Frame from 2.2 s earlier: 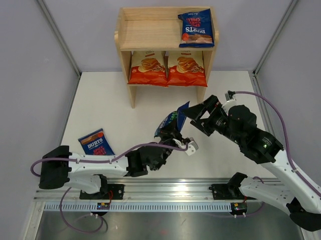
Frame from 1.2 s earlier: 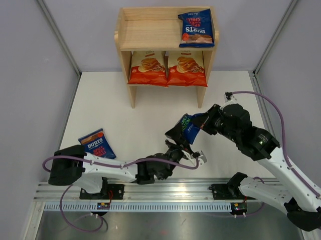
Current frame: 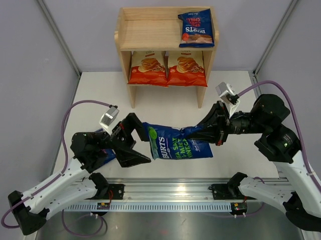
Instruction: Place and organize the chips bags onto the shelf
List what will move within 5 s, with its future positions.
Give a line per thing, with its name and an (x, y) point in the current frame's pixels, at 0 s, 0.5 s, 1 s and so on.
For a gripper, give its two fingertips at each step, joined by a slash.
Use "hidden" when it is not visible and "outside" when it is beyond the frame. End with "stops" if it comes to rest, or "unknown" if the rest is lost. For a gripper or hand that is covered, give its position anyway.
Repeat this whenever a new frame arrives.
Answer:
blue Burts sea salt and vinegar chips bag: (178, 142) (176, 142) (173, 133) (158, 88) (139, 40) (152, 29) (165, 26) (166, 29) (164, 31) stops
robot's left gripper: (161, 139)/(151, 158) (162, 141)/(155, 151) (161, 140)/(160, 142) (149, 96)/(150, 97) (132, 41)/(133, 39) (154, 36)/(155, 34) (163, 36)/(164, 34) (167, 37)/(170, 30) (160, 41)/(170, 23) (154, 43)/(166, 26) (157, 45)/(165, 36)
robot's right gripper: (185, 134)/(185, 134) (185, 135)/(185, 135) (186, 133)/(187, 119) (224, 108)/(242, 100) (226, 109)/(241, 107) (234, 114)/(246, 112) (246, 121)/(255, 118) (246, 121)/(254, 119) (247, 122)/(255, 120) (246, 122)/(255, 120) (243, 123)/(251, 121)

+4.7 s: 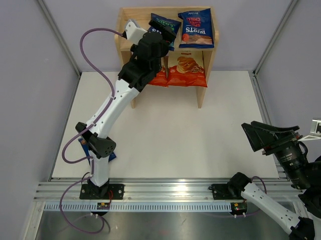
blue Burts spicy sweet chilli chips bag: (97, 149) (97, 149) (97, 149) (97, 149) (97, 149) (97, 149) (97, 149) (97, 149) (100, 148) (109, 146) (142, 141)
robot's left gripper: (155, 45)/(168, 28) (160, 45)/(164, 40) (167, 41)/(168, 39) (161, 42)/(172, 30) (149, 46)/(163, 31) (121, 62)/(138, 49) (83, 105)/(104, 98) (72, 134)/(93, 129) (67, 138)/(87, 131) (71, 137)/(91, 131) (108, 135)/(123, 130)
robot's right gripper: (244, 122)/(252, 120) (243, 123)/(251, 121) (243, 123)/(251, 121) (243, 123)/(251, 121) (241, 124)/(249, 121) (197, 122)/(211, 120) (155, 132)/(166, 133) (118, 149)/(125, 149) (108, 156)/(115, 155) (117, 155)/(117, 155) (147, 141)/(147, 141)

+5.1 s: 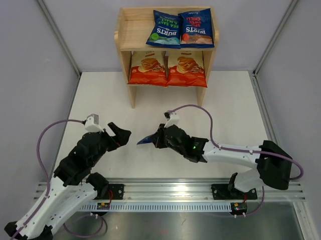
blue Burts spicy sweet chilli chips bag: (149, 140) (157, 134) (159, 132) (165, 128) (153, 116) (149, 120) (153, 131) (156, 130) (148, 105) (125, 43) (121, 14)
robot's left gripper: (116, 137)/(130, 131) (142, 140)/(146, 127) (159, 139)/(159, 124) (161, 128)/(161, 126) (149, 117)/(149, 116) (144, 123)/(144, 124) (147, 133)/(146, 135) (153, 132)/(153, 134) (144, 113)/(144, 114) (121, 40)/(121, 39) (119, 14)/(120, 13)
robot's right gripper: (151, 137)/(151, 137) (165, 132)/(165, 132) (163, 130)/(163, 130) (160, 134)/(160, 134) (170, 136)/(180, 134) (180, 125)/(188, 120) (174, 133)/(174, 131) (176, 133)/(176, 132) (193, 121)/(205, 114) (204, 122)/(219, 119) (209, 126)/(222, 123)

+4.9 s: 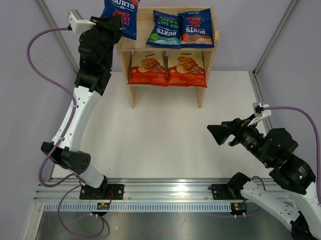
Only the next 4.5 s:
blue Burts spicy sweet chilli chips bag: (119, 13) (128, 20) (137, 26) stops
robot's left gripper: (118, 16)/(119, 14) (127, 22)/(128, 20) (136, 29)/(136, 27) (138, 30)/(138, 28) (136, 37)/(140, 27) (128, 44)/(136, 29) (110, 63)/(125, 49) (92, 108)/(113, 105) (91, 131)/(111, 130) (91, 130)/(111, 129)
robot's right gripper: (208, 125)/(222, 122) (213, 130)/(226, 127) (214, 131)/(227, 127) (217, 133)/(229, 130) (219, 135)/(231, 130) (219, 135)/(231, 130) (212, 129)/(228, 127) (218, 123)/(239, 124) (220, 126)/(241, 127) (222, 128)/(243, 129)

